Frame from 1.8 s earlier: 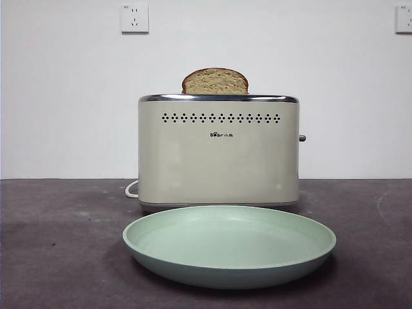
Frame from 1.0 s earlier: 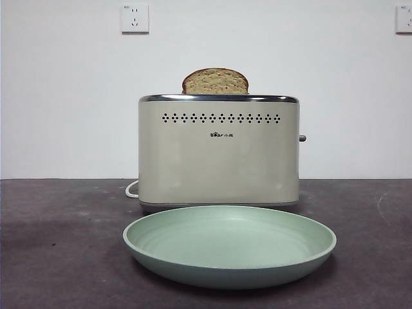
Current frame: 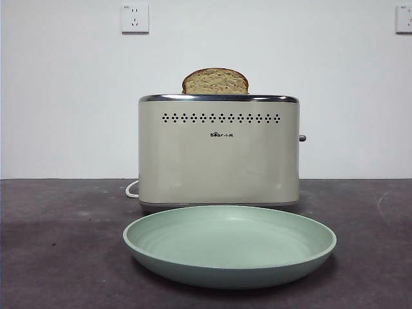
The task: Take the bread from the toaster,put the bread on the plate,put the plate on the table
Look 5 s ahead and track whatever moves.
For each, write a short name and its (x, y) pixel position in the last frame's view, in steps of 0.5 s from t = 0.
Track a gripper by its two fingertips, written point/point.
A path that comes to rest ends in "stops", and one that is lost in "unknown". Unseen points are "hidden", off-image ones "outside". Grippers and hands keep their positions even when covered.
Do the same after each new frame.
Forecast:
large bread slice: (215, 105) (215, 105) (215, 105) (215, 105) (215, 105) (215, 105) (216, 102) (216, 52) (184, 8) hidden hidden
left gripper: outside outside (162, 1)/(132, 28) (195, 35)/(163, 55) (217, 66)/(184, 77) (213, 81)/(197, 84) (207, 81)/(202, 80) outside outside outside outside

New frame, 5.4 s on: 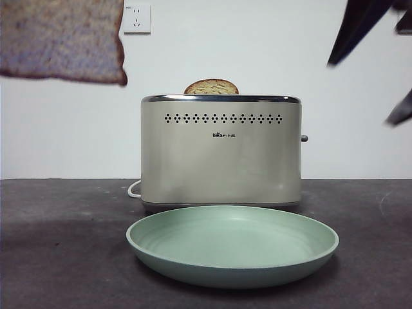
large bread slice: (57, 22) (63, 23) (66, 21) (75, 18) (93, 38) (100, 109) (102, 129) (101, 118) (149, 142) (241, 192) (243, 236)
pale green plate: (230, 245) (230, 245) (229, 246) (209, 222) (140, 138) (115, 140) (115, 141) (117, 129) (162, 150) (244, 197) (245, 241)
left gripper: outside outside outside outside outside (82, 51)/(67, 64) (103, 72)/(72, 107) (99, 22)/(51, 82) (75, 5)/(26, 64) outside outside
right gripper: (330, 64)/(389, 123) (282, 173)/(343, 216) (284, 223)/(316, 232) (284, 208)/(288, 209) (234, 131)/(238, 132) (214, 118)/(219, 120) (215, 121)/(220, 123) (219, 122)/(224, 124) (254, 140)/(258, 142) (316, 181)/(321, 182) (312, 222)/(323, 225)

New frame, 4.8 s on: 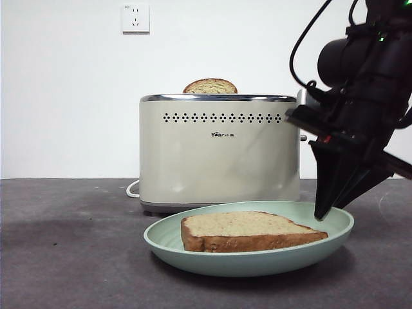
large bread slice: (247, 234) (239, 239) stops
pale green plate: (249, 238) (240, 243) stops
right gripper: (319, 219)/(323, 220) (304, 222)/(324, 227) (344, 28)/(380, 64) outside outside outside outside outside outside outside outside

